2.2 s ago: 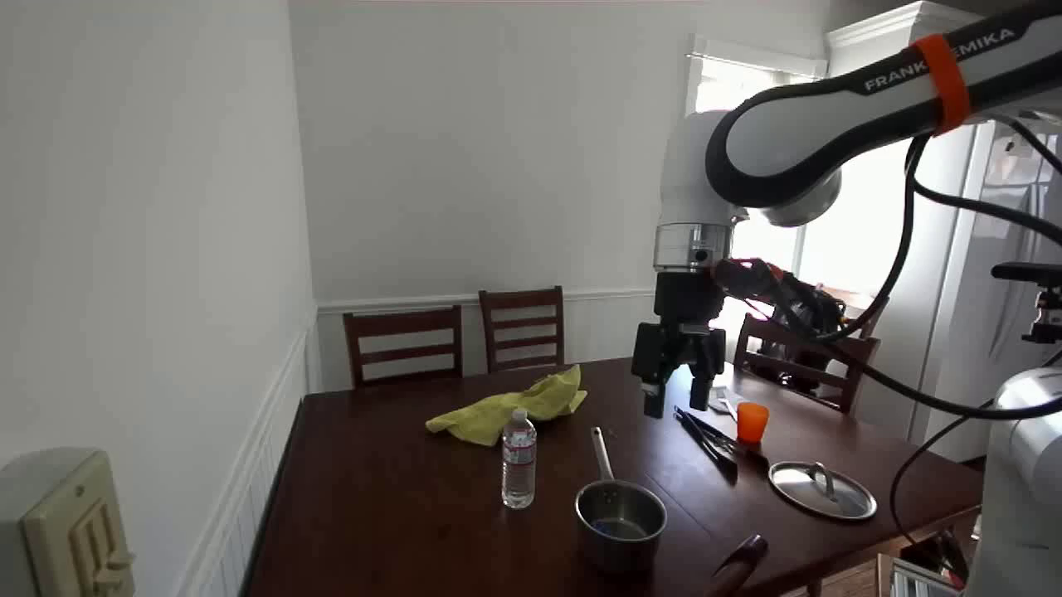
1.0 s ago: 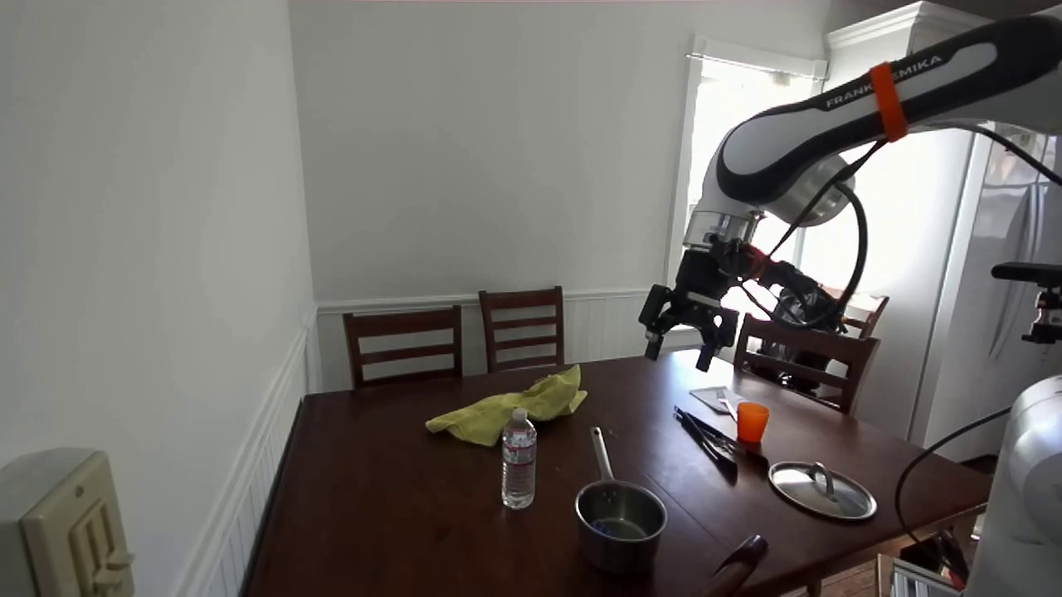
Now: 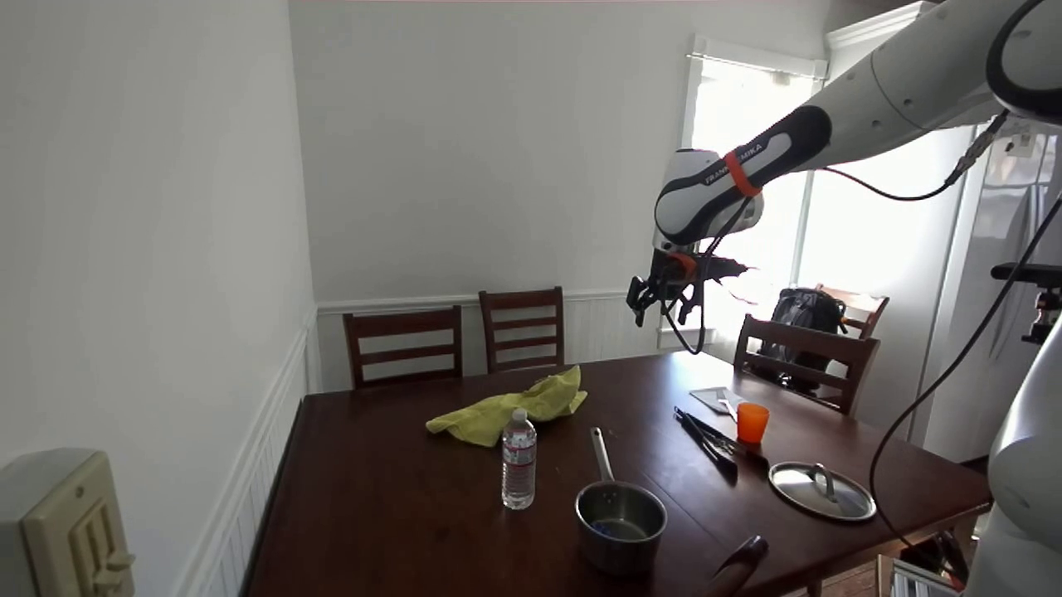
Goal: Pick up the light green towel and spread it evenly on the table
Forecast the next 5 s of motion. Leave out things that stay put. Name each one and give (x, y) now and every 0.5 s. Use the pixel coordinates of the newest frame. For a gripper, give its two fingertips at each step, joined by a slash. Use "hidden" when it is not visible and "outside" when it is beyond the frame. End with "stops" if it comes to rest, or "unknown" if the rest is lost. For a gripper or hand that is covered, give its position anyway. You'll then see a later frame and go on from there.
gripper: (680, 322)/(641, 324) (675, 317)/(637, 318) (634, 328)/(603, 330) (621, 331)/(593, 336) (619, 330)/(592, 334) (620, 353)/(592, 356) (605, 362)/(578, 365) (595, 362)/(567, 364) (580, 372)/(551, 367) (577, 383)/(551, 373) (570, 383)/(559, 379)

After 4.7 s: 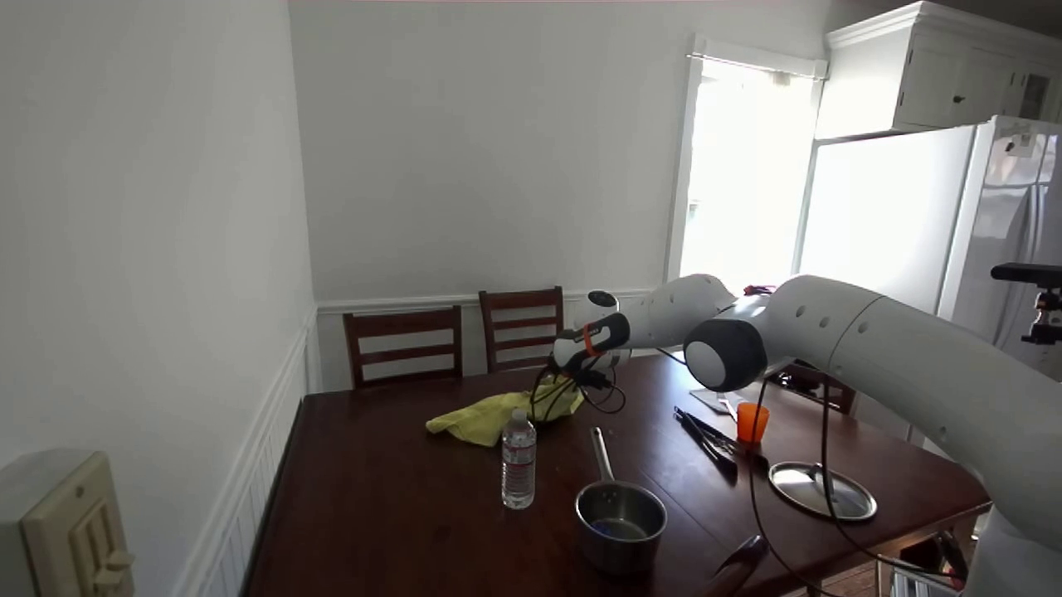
light green towel: (511, 411) (511, 411) (511, 410) (511, 410) (511, 410) (511, 410) (511, 410) (510, 411) (511, 411) (530, 412) (555, 413)
gripper: (574, 388)/(555, 381) (566, 378)/(562, 377) (575, 379)/(566, 377) (589, 377)/(565, 372) (606, 379)/(577, 370) (583, 391)/(557, 376) (585, 393)/(560, 377) (577, 402)/(563, 392) (566, 392)/(565, 391) (553, 352)/(551, 351) (565, 347)/(563, 346)

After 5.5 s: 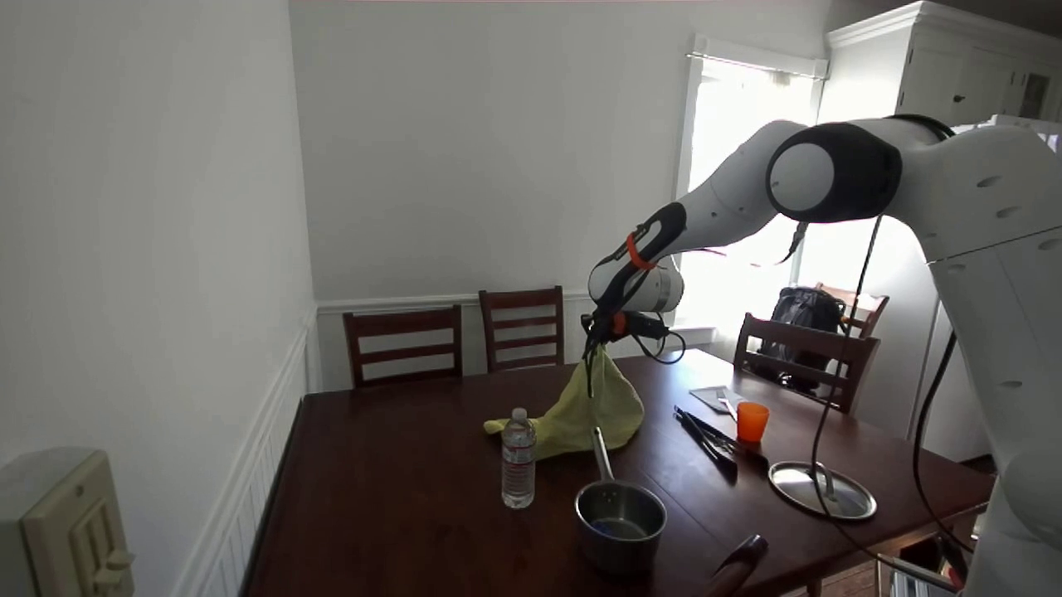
light green towel: (582, 415) (612, 417) (621, 423) (619, 433) stops
gripper: (596, 348)/(595, 348) (632, 350)/(631, 350) (650, 356)/(648, 356) (641, 346)/(623, 344) (604, 362)/(572, 350) (561, 383)/(528, 375) (565, 394)/(532, 390) (561, 394)/(529, 400) (553, 414)/(522, 420) (550, 427)/(525, 433) (543, 432)/(532, 435)

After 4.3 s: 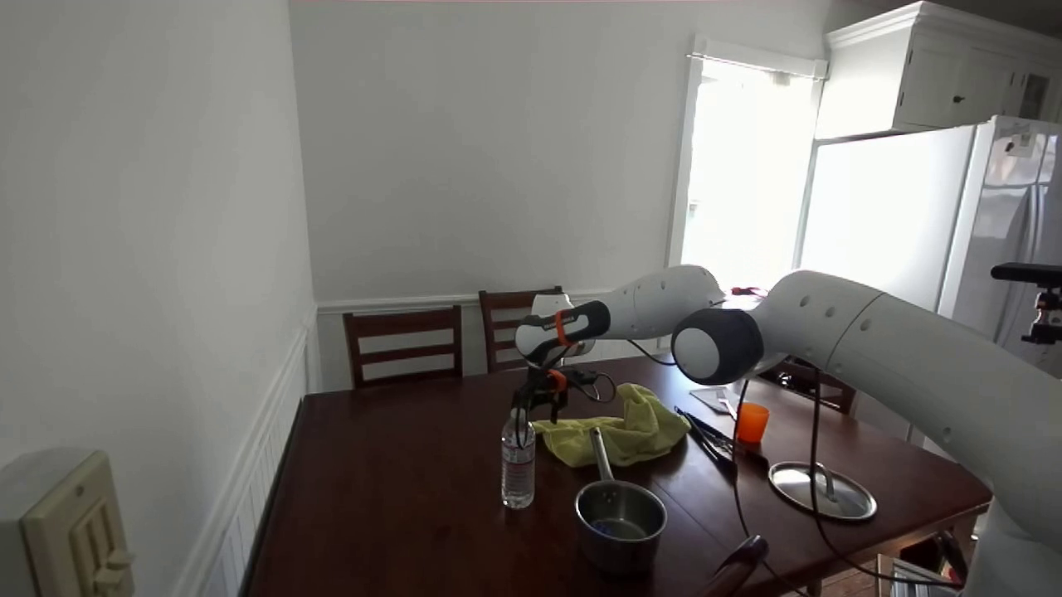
light green towel: (619, 433) (619, 433) (620, 433) (587, 424) (542, 411) (534, 414) (527, 422) (519, 431) stops
gripper: (554, 422)/(525, 428) (546, 430)/(529, 435) (541, 435)/(539, 436) (519, 402)/(518, 403) (491, 341)/(490, 341) (473, 351)/(472, 351) (498, 343)/(485, 346) (576, 344)/(551, 351) (612, 360)/(588, 368) (608, 363)/(586, 373) (619, 374)/(607, 388)

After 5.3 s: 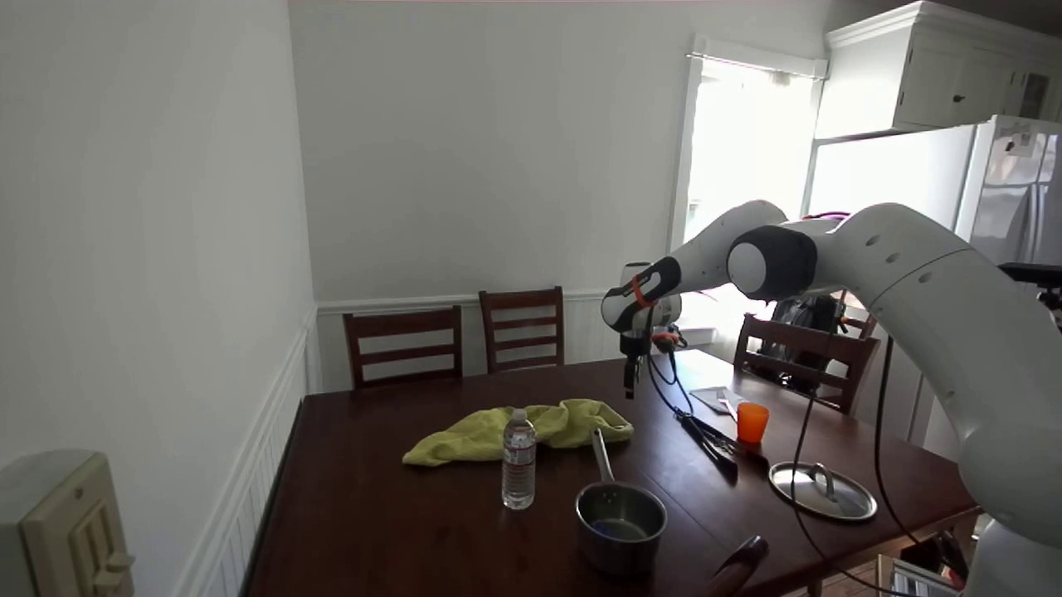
light green towel: (519, 431) (519, 431) (519, 431) (519, 431) (519, 431) (519, 431) (519, 429) (540, 419) (574, 410) (594, 414) (588, 429)
gripper: (636, 381)/(631, 397) (645, 391)/(647, 408) (642, 403)/(650, 418) (642, 424)/(648, 434) (637, 426)/(643, 436) (635, 432)/(636, 433) (631, 423)/(631, 423) (635, 364)/(635, 364) (643, 328)/(644, 329) (651, 340)/(651, 341) (661, 391)/(665, 394)

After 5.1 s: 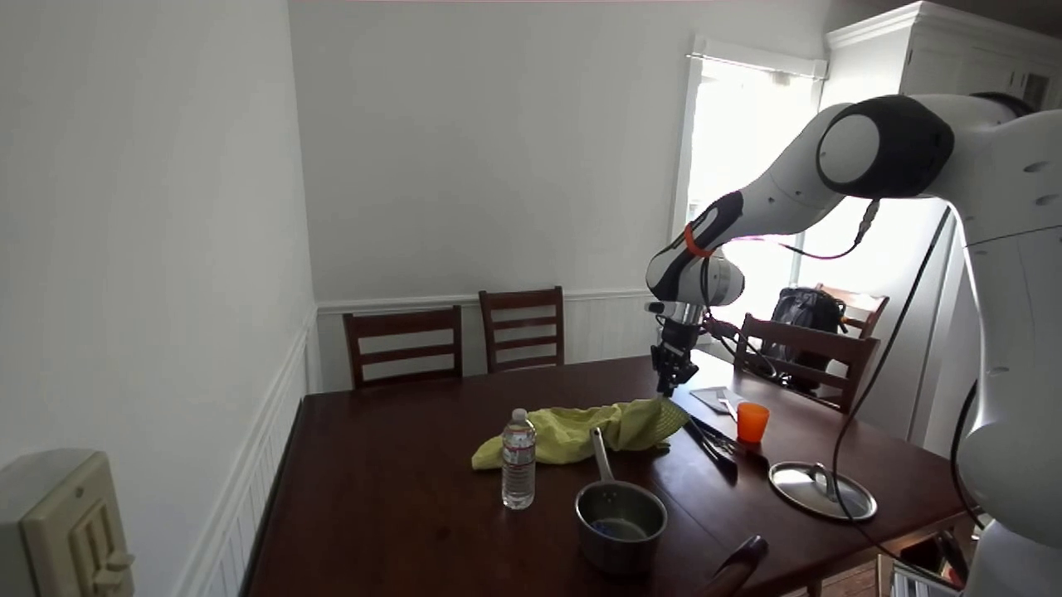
light green towel: (587, 431) (591, 433) (591, 433) (591, 433) (591, 433) (591, 433) (591, 433) (595, 429) (627, 409) (636, 400) (631, 408)
gripper: (662, 392)/(668, 396) (677, 364)/(691, 378) (692, 383)/(704, 400) (686, 397)/(696, 410) (673, 403)/(681, 414) (663, 411)/(671, 419) (658, 425)/(662, 429) (659, 424)/(659, 425) (674, 353)/(674, 354) (682, 351)/(683, 355) (667, 361)/(672, 375)

